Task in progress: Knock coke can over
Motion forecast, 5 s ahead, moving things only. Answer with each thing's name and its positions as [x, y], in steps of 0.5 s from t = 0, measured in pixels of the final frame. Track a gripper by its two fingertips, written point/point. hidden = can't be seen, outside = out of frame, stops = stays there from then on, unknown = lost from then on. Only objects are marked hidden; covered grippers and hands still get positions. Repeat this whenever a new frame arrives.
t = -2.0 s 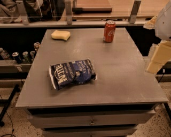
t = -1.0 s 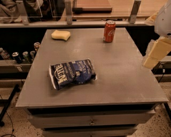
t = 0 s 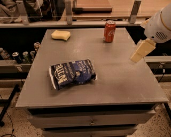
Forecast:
robot gripper: [131, 61]/[141, 25] [127, 57]/[140, 26] [124, 56]/[139, 25] [117, 49]/[134, 24] [111, 45]/[130, 23] [107, 43]/[126, 24] [104, 42]/[122, 24] [101, 40]/[117, 25] [98, 40]/[112, 25] [96, 40]/[110, 26] [95, 40]/[107, 26]

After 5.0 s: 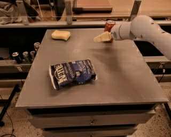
red coke can: [110, 32] [109, 32] [108, 31] [107, 31] [104, 31] [104, 31] [107, 30] [109, 26] [112, 22] [116, 22] [116, 24]
robot gripper: [95, 40]/[107, 26] [95, 39]/[107, 26] [95, 39]/[106, 26] [95, 38]/[105, 26] [97, 35]/[103, 29] [99, 35]/[103, 29] [102, 34]/[106, 28] [104, 31]/[108, 25] [107, 28]/[111, 21] [112, 29]/[114, 20] [114, 31]/[114, 22]

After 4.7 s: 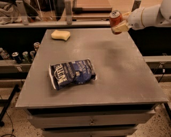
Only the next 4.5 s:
red coke can: [116, 22] [116, 24] [115, 27] [114, 31] [113, 34] [113, 36] [113, 39] [111, 42] [109, 44] [108, 46]
robot gripper: [113, 29]/[115, 21] [114, 32]/[114, 22] [114, 34]/[113, 25] [115, 38]/[112, 28] [115, 40]/[112, 30] [116, 43]/[111, 32] [116, 45]/[110, 35] [115, 48]/[109, 39] [116, 51]/[105, 37] [119, 53]/[101, 34]

